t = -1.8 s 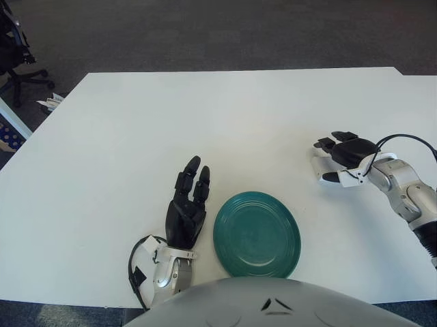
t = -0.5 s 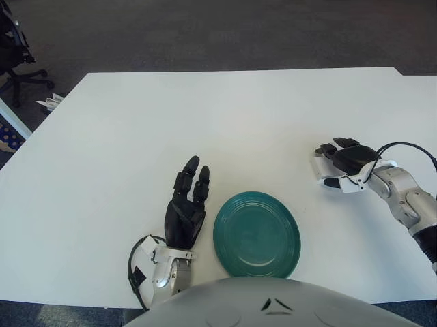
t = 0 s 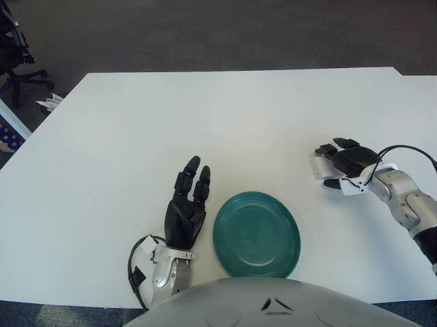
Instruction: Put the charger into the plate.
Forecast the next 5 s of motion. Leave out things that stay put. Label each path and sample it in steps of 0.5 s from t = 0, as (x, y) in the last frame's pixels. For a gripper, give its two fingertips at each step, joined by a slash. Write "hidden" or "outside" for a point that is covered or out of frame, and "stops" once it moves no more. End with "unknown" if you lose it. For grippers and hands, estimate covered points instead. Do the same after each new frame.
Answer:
white charger: (326, 168) (326, 168) (326, 168) (326, 163) (331, 156) (333, 153) (335, 156) (336, 157) (335, 152) (330, 142) (324, 133)
left gripper: (199, 204)/(197, 157) (199, 204)/(197, 157) (199, 205)/(197, 157) (199, 205)/(197, 157) (199, 204)/(197, 157) (198, 203)/(195, 155) (197, 202)/(194, 154) (196, 199)/(194, 152) (196, 195)/(194, 148) (196, 192)/(194, 146) (196, 189)/(195, 144)
right gripper: (324, 183)/(315, 151) (324, 184)/(315, 151) (322, 183)/(314, 151) (320, 178)/(313, 149) (324, 170)/(321, 142) (326, 167)/(326, 142) (330, 170)/(330, 145) (333, 171)/(331, 146) (332, 166)/(328, 140) (328, 158)/(320, 130) (324, 150)/(313, 122)

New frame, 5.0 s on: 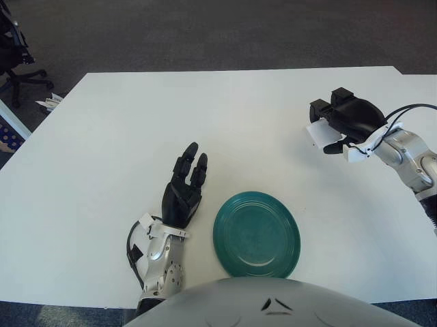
white charger: (324, 133) (315, 135) (291, 153) (284, 175) (273, 198) (268, 218) (267, 223) (263, 223) (261, 222) (256, 220) (250, 216)
teal plate: (257, 236) (257, 236) (257, 236) (257, 236) (257, 236) (257, 236) (257, 236) (255, 236) (249, 235) (242, 233) (241, 233)
left gripper: (196, 189)/(195, 144) (197, 189)/(197, 143) (198, 189)/(199, 143) (198, 188)/(198, 143) (198, 186)/(197, 140) (197, 184)/(196, 140) (198, 183)/(197, 139) (198, 183)/(198, 139) (198, 183)/(198, 139) (199, 183)/(200, 139) (202, 183)/(202, 137)
right gripper: (324, 150)/(313, 122) (317, 151)/(304, 123) (296, 171)/(278, 140) (290, 195)/(270, 161) (283, 217)/(259, 181) (282, 239)/(253, 201) (280, 243)/(252, 207) (275, 241)/(250, 207) (269, 239)/(250, 206) (262, 239)/(247, 203) (258, 227)/(242, 188)

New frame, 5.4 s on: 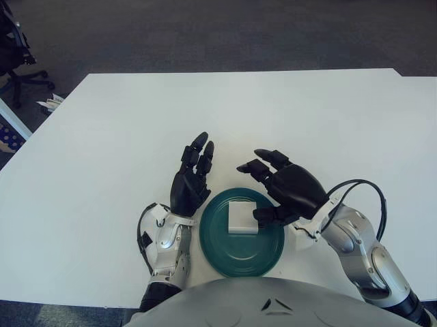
left gripper: (206, 183)/(206, 133) (207, 179)/(208, 128) (208, 176)/(209, 125) (208, 173)/(208, 122) (203, 174)/(204, 122) (199, 180)/(199, 126) (198, 187)/(198, 131) (192, 200)/(191, 144) (173, 227)/(170, 174) (163, 231)/(156, 186) (163, 222)/(154, 183)
right gripper: (254, 214)/(238, 169) (258, 204)/(244, 159) (281, 185)/(272, 143) (320, 158)/(319, 120) (317, 172)/(315, 144) (303, 182)/(297, 159) (302, 189)/(293, 163) (302, 195)/(292, 167) (304, 197)/(295, 167) stops

